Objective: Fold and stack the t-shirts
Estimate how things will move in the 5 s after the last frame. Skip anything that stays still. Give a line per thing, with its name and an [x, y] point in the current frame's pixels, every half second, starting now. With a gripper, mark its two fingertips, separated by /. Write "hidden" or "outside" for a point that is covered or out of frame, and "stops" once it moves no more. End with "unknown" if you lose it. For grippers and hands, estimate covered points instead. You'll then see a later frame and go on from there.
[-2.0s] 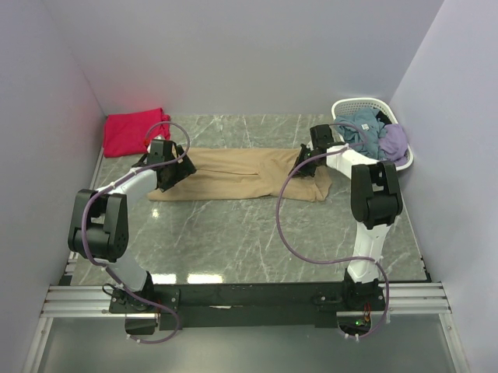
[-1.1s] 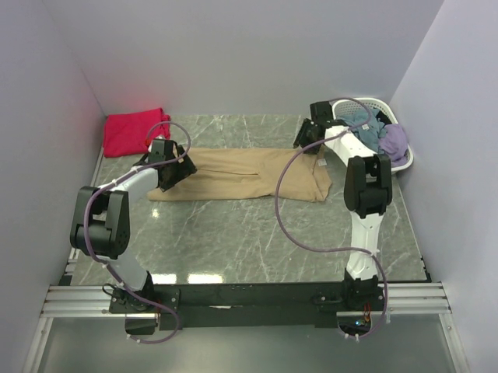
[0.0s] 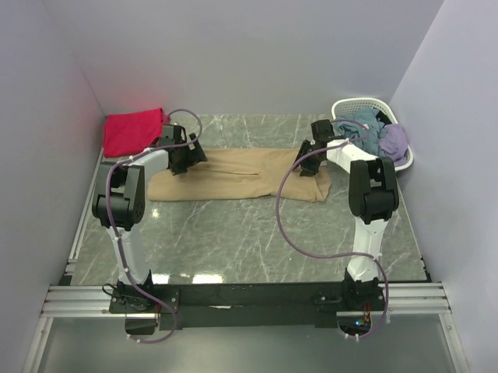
tan t-shirt: [242, 174] [247, 180] [250, 196] [250, 209] [250, 209] [250, 209] [250, 209] [249, 210] [248, 204] [246, 196] [246, 195]
robot's left gripper: [187, 171]/[207, 161] [195, 197]/[215, 185] [222, 231]/[242, 222] [215, 204]/[240, 197] [227, 154]/[248, 150] [246, 145]/[261, 143] [255, 153]/[267, 153] [272, 162]/[283, 164] [248, 145]/[249, 145] [231, 138]/[231, 137] [206, 162]/[223, 154]
robot's right gripper: [293, 170]/[301, 174] [293, 157]/[300, 161] [283, 148]/[290, 152] [291, 132]/[302, 139] [309, 164]/[321, 173] [314, 172]/[326, 181] [310, 176]/[321, 185] [311, 171]/[312, 171] [294, 146]/[294, 147] [281, 136]/[290, 144] [287, 164]/[298, 172]

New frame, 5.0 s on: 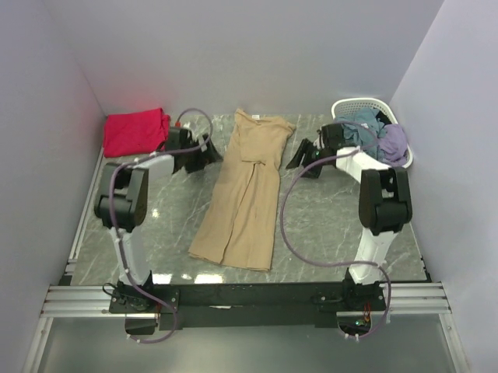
tan t-shirt: [246, 195] [246, 195] [245, 196] [244, 197] [244, 197] [245, 198] [248, 203] [252, 211] stops
robot's left gripper: [205, 167]/[223, 159] [203, 221]/[224, 213] [194, 248]/[216, 238] [185, 255]/[207, 240] [174, 258]/[195, 242] [186, 254]/[190, 251] [199, 264]/[199, 264] [208, 281]/[208, 281] [203, 277]/[213, 273] [200, 283]/[211, 279] [209, 282]/[213, 280]
robot's right gripper: [287, 168]/[297, 175] [275, 227]/[287, 232] [265, 255]/[277, 258] [254, 263]/[264, 266] [258, 264]/[263, 266] [260, 265]/[265, 266] [277, 271]/[277, 271] [290, 278]/[298, 282] [288, 277]/[300, 283] [285, 279]/[295, 283] [283, 279]/[291, 282]

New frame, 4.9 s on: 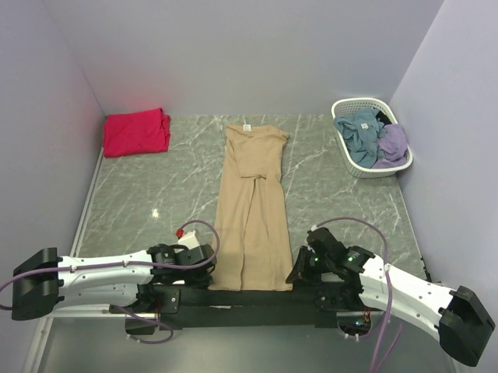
robot's left gripper: [210, 281]/[211, 281] [195, 281]/[220, 272] [193, 268]/[220, 259] [188, 266]/[213, 255] [187, 268]/[212, 256] [186, 268]/[211, 257] [186, 268]/[211, 257] [187, 268]/[213, 257] [200, 274]/[224, 266] [212, 276]/[232, 269] [200, 283]/[220, 277]
robot's right gripper: [286, 282]/[288, 282] [290, 260]/[302, 263] [278, 261]/[290, 259] [270, 270]/[280, 268] [274, 276]/[278, 275] [266, 272]/[266, 272] [262, 284]/[267, 282] [273, 258]/[295, 256] [281, 277]/[299, 277] [272, 282]/[283, 283] [275, 284]/[287, 286]

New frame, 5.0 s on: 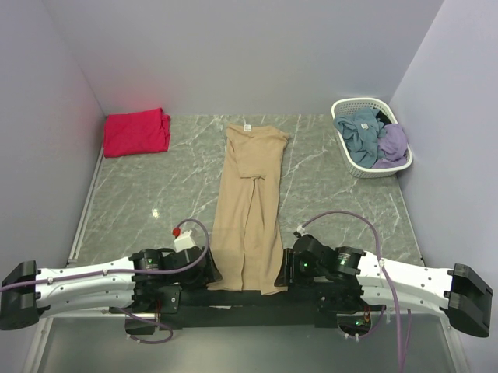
tan t-shirt: [250, 211] [250, 211] [251, 213] [252, 213] [253, 194] [252, 188] [252, 185] stops
robot's left gripper: [200, 283]/[220, 277] [212, 282]/[213, 282] [218, 278]/[218, 278] [217, 282]/[217, 282] [218, 234]/[218, 234] [218, 206]/[218, 206] [221, 192]/[221, 192] [222, 193]/[222, 193] [212, 175]/[236, 172] [223, 180]/[245, 178] [227, 195]/[248, 193]
robot's right gripper: [275, 284]/[287, 286] [279, 286]/[282, 286] [281, 283]/[281, 283] [287, 282]/[287, 282] [288, 244]/[288, 244] [276, 207]/[276, 207] [280, 198]/[280, 198] [284, 196]/[284, 196] [279, 178]/[293, 180] [273, 190]/[285, 192] [269, 202]/[280, 204]

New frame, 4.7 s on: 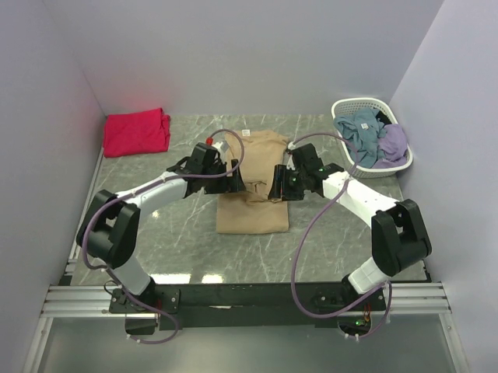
robot's left gripper: [224, 191]/[245, 190] [229, 193]/[249, 191] [232, 178]/[252, 176] [222, 170]/[243, 169] [243, 184]/[260, 183] [251, 201]/[267, 200] [246, 180]/[265, 180] [224, 173]/[247, 173] [205, 219]/[227, 216] [206, 224]/[227, 220] [219, 225]/[235, 222]
robot's right gripper: [269, 197]/[282, 199] [268, 205]/[280, 206] [264, 186]/[276, 187] [275, 168]/[287, 170] [271, 184]/[283, 185] [284, 176]/[298, 178] [284, 187]/[299, 189] [286, 197]/[301, 199] [289, 217]/[305, 219] [281, 223]/[294, 226] [275, 224]/[285, 227]

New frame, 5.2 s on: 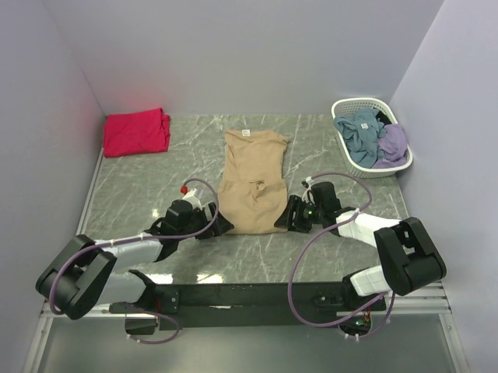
tan t-shirt: [253, 183] [253, 183] [253, 186] [255, 195] [254, 196] [252, 187] [249, 179] [251, 172] stops
robot's left gripper: [216, 229]/[233, 226] [219, 227]/[232, 224] [224, 229]/[224, 229] [223, 233]/[223, 233] [220, 227]/[220, 227] [222, 194]/[222, 194] [225, 157]/[225, 157] [226, 151]/[226, 151] [221, 139]/[231, 136] [224, 132]/[234, 129] [243, 144]/[249, 140]
robot's right gripper: [275, 224]/[285, 228] [276, 225]/[283, 228] [279, 229]/[279, 229] [286, 232]/[286, 232] [291, 230]/[291, 230] [284, 191]/[284, 191] [277, 172]/[277, 172] [277, 158]/[277, 158] [283, 155]/[292, 158] [281, 149]/[290, 152] [267, 155]/[274, 159]

